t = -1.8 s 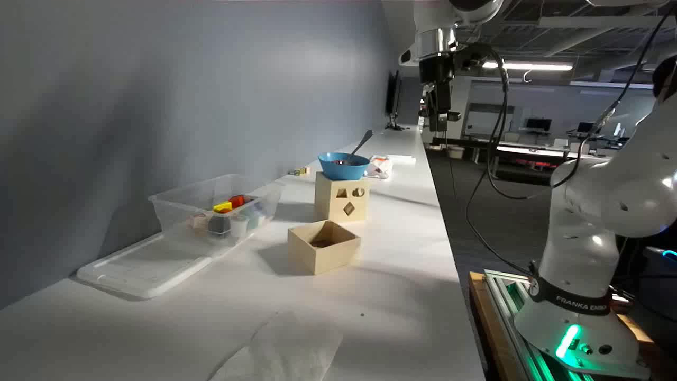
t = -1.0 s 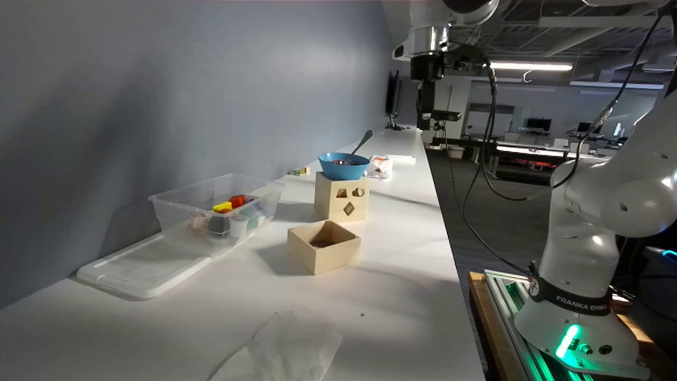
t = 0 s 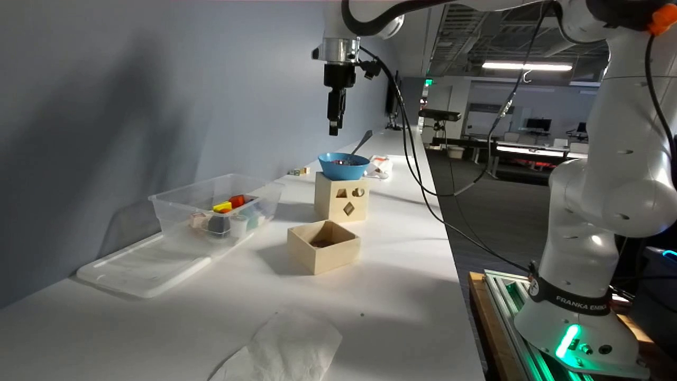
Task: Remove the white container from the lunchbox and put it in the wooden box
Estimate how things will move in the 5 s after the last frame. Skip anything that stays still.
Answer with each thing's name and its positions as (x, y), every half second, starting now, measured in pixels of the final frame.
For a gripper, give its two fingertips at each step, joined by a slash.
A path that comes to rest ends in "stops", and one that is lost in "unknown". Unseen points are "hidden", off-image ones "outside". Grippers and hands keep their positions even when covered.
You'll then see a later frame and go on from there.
small white container: (238, 225) (238, 225) (238, 225) (238, 225) (238, 225) (238, 225) (238, 225) (236, 225) (237, 195) (267, 177) (303, 170)
gripper: (339, 127)/(334, 134) (338, 126)/(333, 133) (287, 136)/(278, 142) (248, 159)/(240, 160) (248, 177)/(239, 180) (248, 211)/(236, 220) (241, 212)/(230, 221) (237, 215)/(229, 223) (237, 188)/(228, 194) (257, 152)/(254, 154) (306, 161)/(304, 162)

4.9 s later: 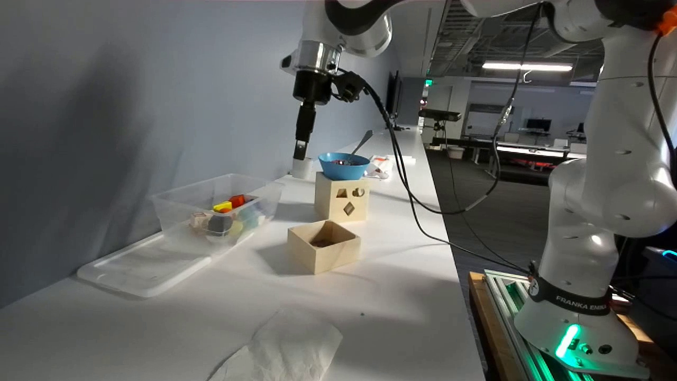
small white container: (301, 168) (312, 183) (323, 199) (333, 213) (328, 224) (323, 234) (320, 243) (320, 247) stops
gripper: (300, 158)/(299, 159) (336, 182)/(332, 184) (340, 200)/(334, 203) (336, 203)/(330, 206) (324, 217)/(319, 223) (320, 226)/(313, 232) (319, 234)/(311, 241) (319, 237)/(312, 244) (321, 233)/(309, 243) (319, 215)/(306, 224) (310, 161)/(298, 171)

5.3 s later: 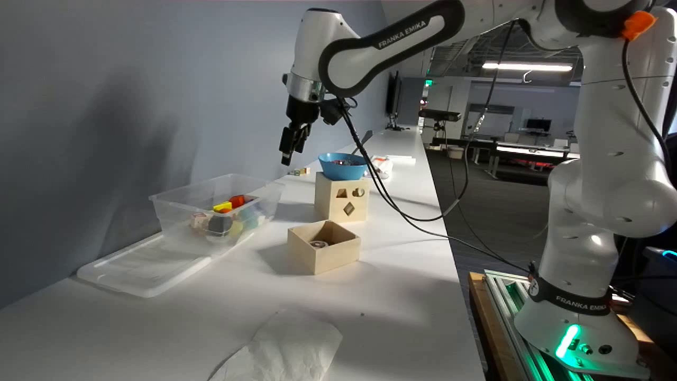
round black object: (220, 224) (220, 224) (220, 224) (220, 224) (220, 224) (219, 224) (218, 221) (215, 194) (238, 155) (269, 146) (314, 174)
gripper: (299, 151)/(286, 163) (290, 155)/(277, 167) (271, 160)/(257, 173) (251, 170)/(236, 185) (243, 187)/(228, 202) (234, 202)/(218, 218) (226, 214)/(216, 224) (219, 190)/(212, 195) (242, 144)/(235, 147) (270, 138)/(264, 141) (323, 170)/(319, 173)

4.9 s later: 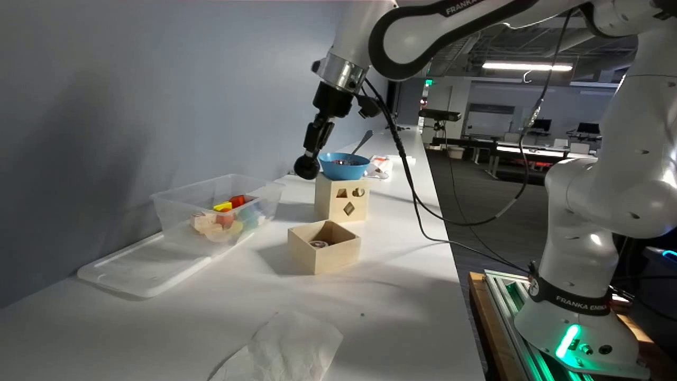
round black object: (307, 167) (334, 192) (326, 208) (316, 222) (311, 228) (301, 236) (294, 240) stops
gripper: (309, 161)/(305, 164) (339, 186)/(334, 189) (325, 210)/(319, 213) (319, 217)/(313, 220) (315, 222)/(309, 225) (305, 229)/(299, 232) (300, 231)/(289, 238) (295, 213)/(278, 222) (297, 168)/(280, 175) (279, 161)/(259, 167) (274, 164)/(254, 171)

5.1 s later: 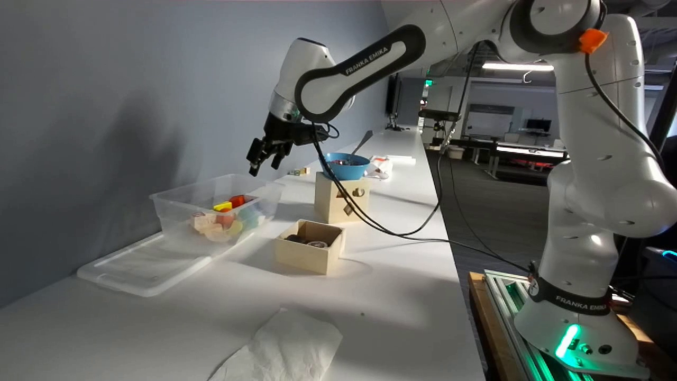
green block: (249, 222) (249, 222) (249, 222) (249, 222) (248, 222) (243, 219) (235, 178) (265, 186) (296, 194) (317, 202) (318, 210)
gripper: (274, 167)/(254, 173) (261, 182)/(241, 188) (242, 199)/(221, 204) (242, 207)/(220, 212) (247, 213)/(233, 217) (242, 210)/(235, 212) (234, 172)/(228, 173) (261, 162)/(256, 164) (309, 190)/(305, 193) (312, 193)/(308, 195) (313, 203)/(310, 206)

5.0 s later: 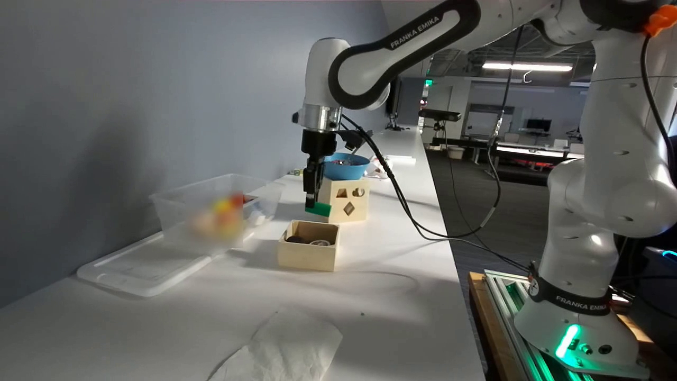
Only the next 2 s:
green block: (318, 210) (314, 224) (313, 232) (313, 238) (312, 243)
gripper: (313, 203)/(310, 206) (307, 217)/(304, 221) (308, 227)/(306, 232) (309, 227)/(307, 233) (309, 219)/(305, 233)

